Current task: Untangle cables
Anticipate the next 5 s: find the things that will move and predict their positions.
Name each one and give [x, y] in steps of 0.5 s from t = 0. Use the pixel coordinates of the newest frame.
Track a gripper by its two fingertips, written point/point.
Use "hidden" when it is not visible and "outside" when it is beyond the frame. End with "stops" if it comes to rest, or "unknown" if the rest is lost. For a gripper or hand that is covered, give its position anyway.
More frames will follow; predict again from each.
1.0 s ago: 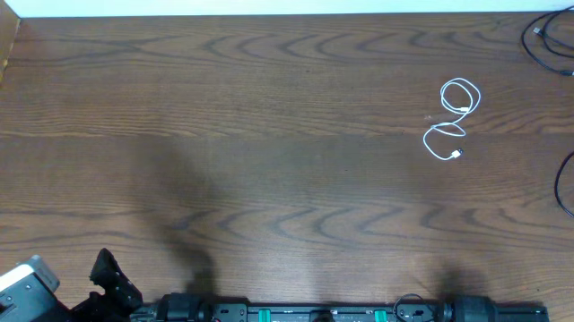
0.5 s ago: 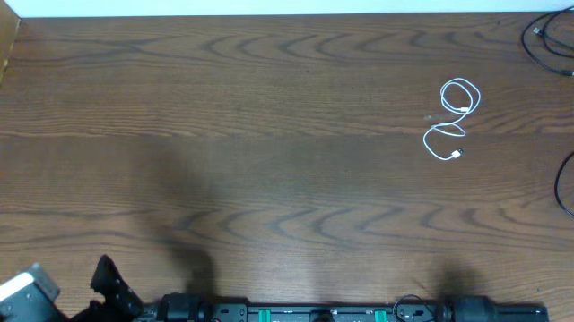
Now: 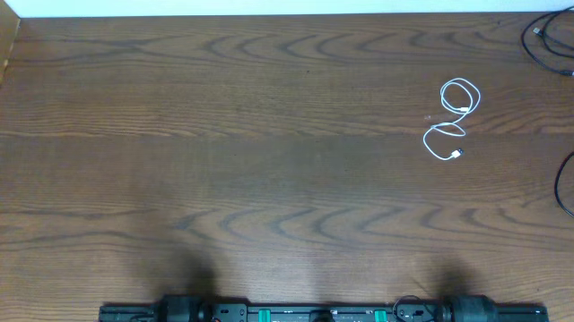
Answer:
robot's right gripper: outside outside outside outside outside [525, 245]/outside [450, 177]/[514, 169] [428, 174]/[481, 168] [427, 179]/[476, 178] stops

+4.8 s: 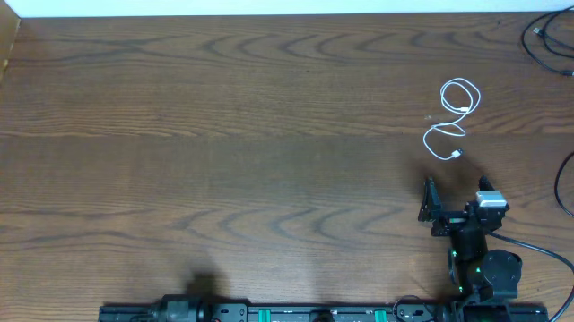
robot's left gripper: outside outside outside [115, 231]/[161, 209] [134, 205]/[176, 186] [142, 194]/[182, 178] [147, 188]/[191, 177] [153, 185]/[199, 178] stops

